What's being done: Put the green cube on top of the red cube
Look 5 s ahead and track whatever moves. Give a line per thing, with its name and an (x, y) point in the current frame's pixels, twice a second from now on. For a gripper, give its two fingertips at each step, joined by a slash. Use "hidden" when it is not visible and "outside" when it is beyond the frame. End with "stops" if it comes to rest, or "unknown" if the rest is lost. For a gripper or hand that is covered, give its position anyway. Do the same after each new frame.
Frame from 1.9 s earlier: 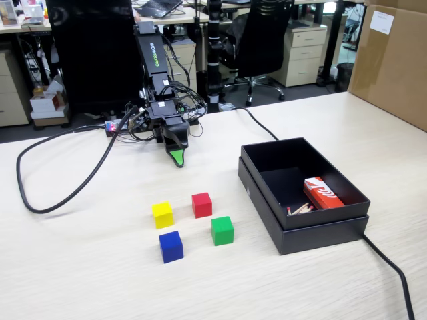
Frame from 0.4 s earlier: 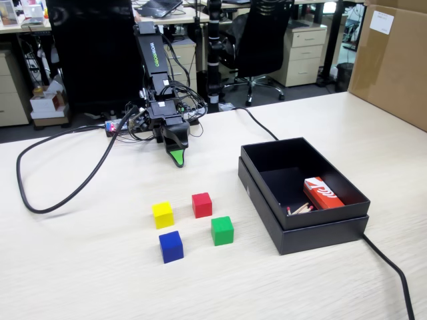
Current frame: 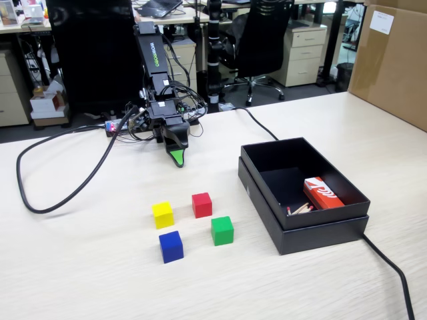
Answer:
green cube: (222, 231) (222, 231) (222, 231) (222, 231) (222, 231) (222, 231) (222, 231) (222, 231) (222, 230) (220, 226) (212, 192)
gripper: (181, 166)/(183, 148) (181, 166)/(183, 148) (181, 166)/(183, 148) (180, 161)/(186, 149) (191, 167)/(199, 161) (210, 181)/(219, 181) (219, 207)/(230, 216) (221, 220)/(232, 234) (221, 223)/(231, 238) (220, 222)/(228, 236) (212, 191)/(218, 202)

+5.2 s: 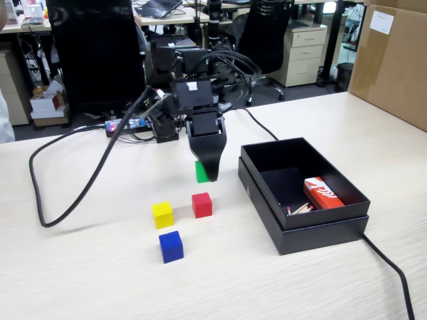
green cube: (206, 171) (201, 175) (200, 177) (200, 182) (200, 188) (200, 192) stops
gripper: (207, 171)/(213, 180) (202, 174)/(206, 186) (202, 176)/(205, 189) (202, 180)/(205, 193) (202, 186)/(205, 199) (202, 189)/(205, 202) (196, 174)/(202, 180) (190, 154)/(196, 152) (183, 148)/(190, 141) (182, 159)/(186, 149) (186, 165)/(189, 146)

